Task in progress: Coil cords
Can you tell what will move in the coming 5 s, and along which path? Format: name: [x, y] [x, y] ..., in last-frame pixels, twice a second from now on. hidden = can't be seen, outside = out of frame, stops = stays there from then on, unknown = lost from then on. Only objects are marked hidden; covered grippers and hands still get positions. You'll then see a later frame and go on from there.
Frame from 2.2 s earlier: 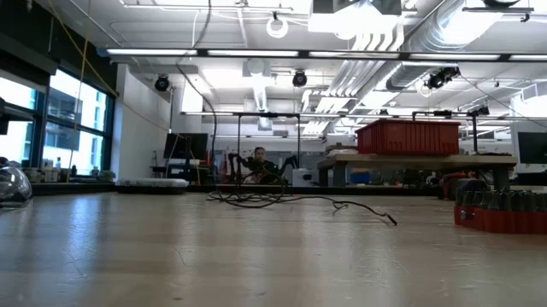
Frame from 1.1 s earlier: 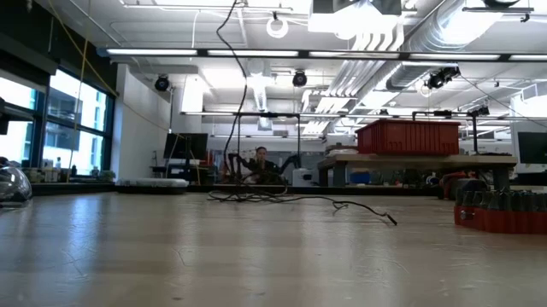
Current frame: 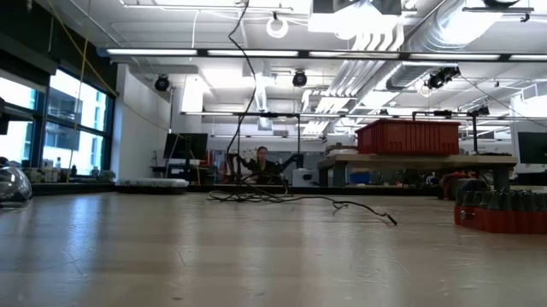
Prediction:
black cord: [243, 162] [242, 162] [242, 162] [263, 160] [281, 160] [248, 161] [222, 162] [228, 162] stops

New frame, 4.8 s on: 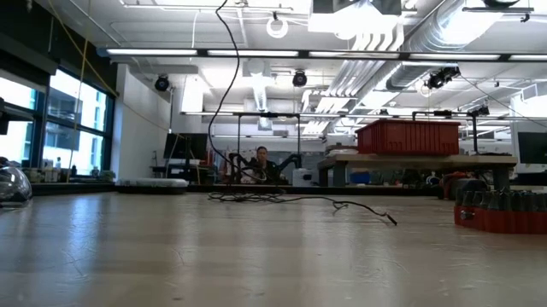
black cord: [232, 162] [231, 162] [234, 162] [239, 161] [216, 162] [218, 162] [226, 162] [232, 162] [233, 162] [235, 162] [243, 161]

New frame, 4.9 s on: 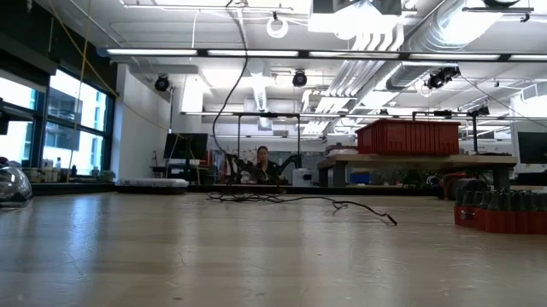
black cord: [237, 162] [270, 159] [274, 159] [273, 153] [263, 147] [260, 145] [258, 143] [259, 143] [261, 144] [236, 146] [222, 148]

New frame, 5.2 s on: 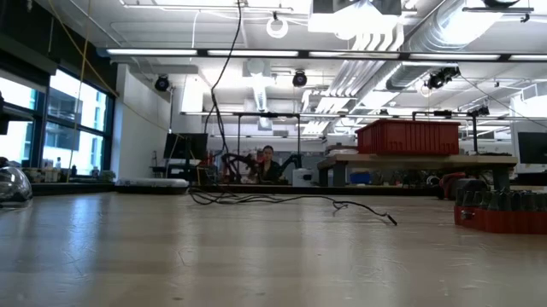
black cord: [224, 148] [228, 152] [229, 153] [228, 152] [228, 152] [231, 152] [237, 152] [244, 151] [255, 149] [267, 146] [269, 141]

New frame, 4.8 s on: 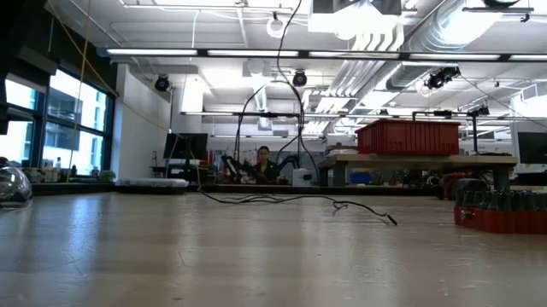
black cord: [273, 142] [262, 139] [264, 137] [263, 135] [260, 134] [251, 138] [239, 142] [242, 140] [254, 142] [248, 143] [247, 143]

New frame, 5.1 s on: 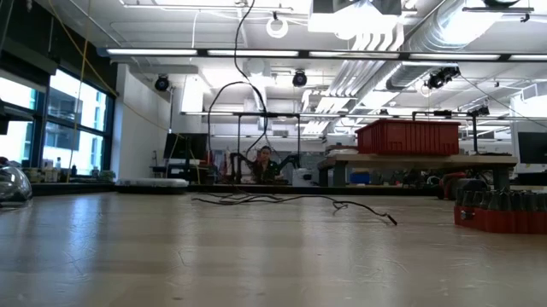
black cord: [248, 142] [271, 141] [273, 136] [274, 131] [272, 124] [265, 115] [259, 106] [259, 100] [251, 113] [225, 134] [233, 145]

